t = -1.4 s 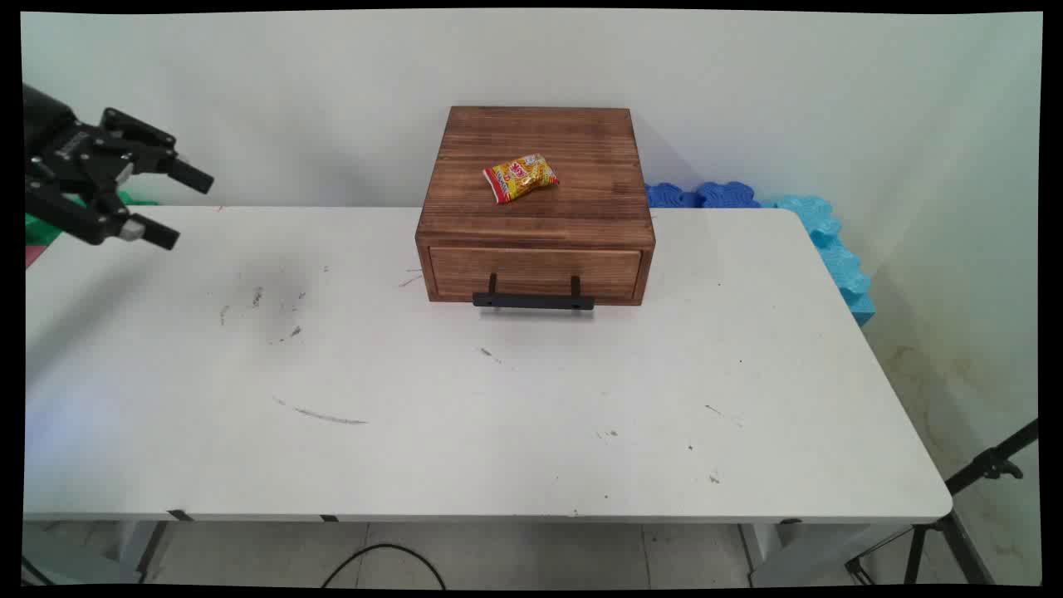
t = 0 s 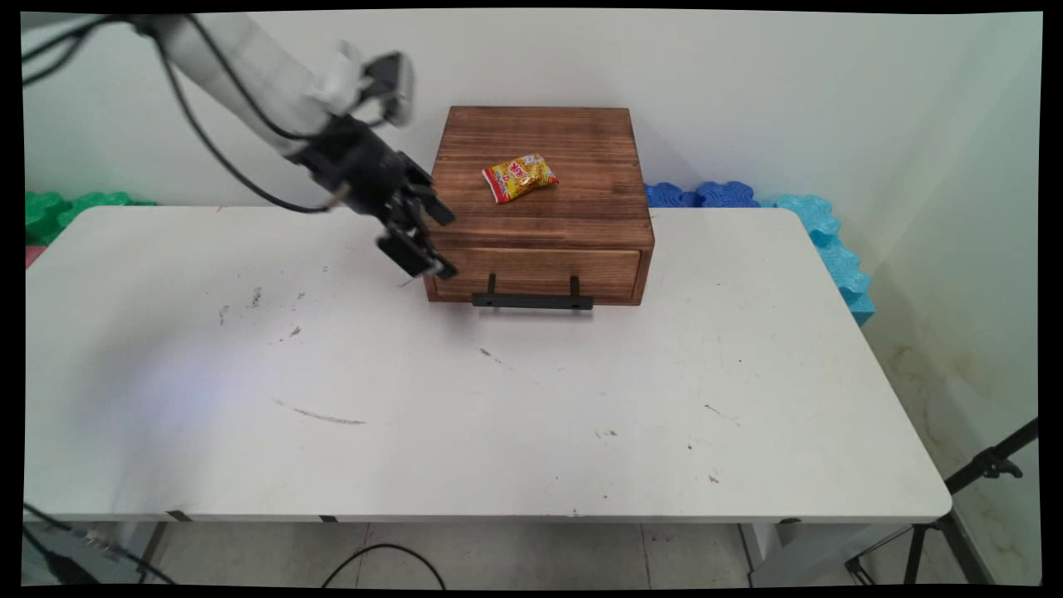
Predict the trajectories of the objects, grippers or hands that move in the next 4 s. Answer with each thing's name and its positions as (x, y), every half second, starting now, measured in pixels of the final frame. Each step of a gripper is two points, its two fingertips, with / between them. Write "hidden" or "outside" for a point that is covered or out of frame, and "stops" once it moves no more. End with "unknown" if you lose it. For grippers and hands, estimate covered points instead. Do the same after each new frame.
wooden drawer with black handle: (535, 277) (535, 277) (535, 277) (535, 277) (535, 277) (535, 286) (534, 299) (533, 313) (533, 329)
black robot gripper: (450, 218)/(453, 272) (492, 251)/(496, 306) (523, 275)/(525, 330) (537, 291)/(537, 346) (540, 303)/(541, 357) (542, 317)/(544, 375) (542, 343)/(542, 405) (538, 371)/(539, 436) (531, 403)/(532, 473)

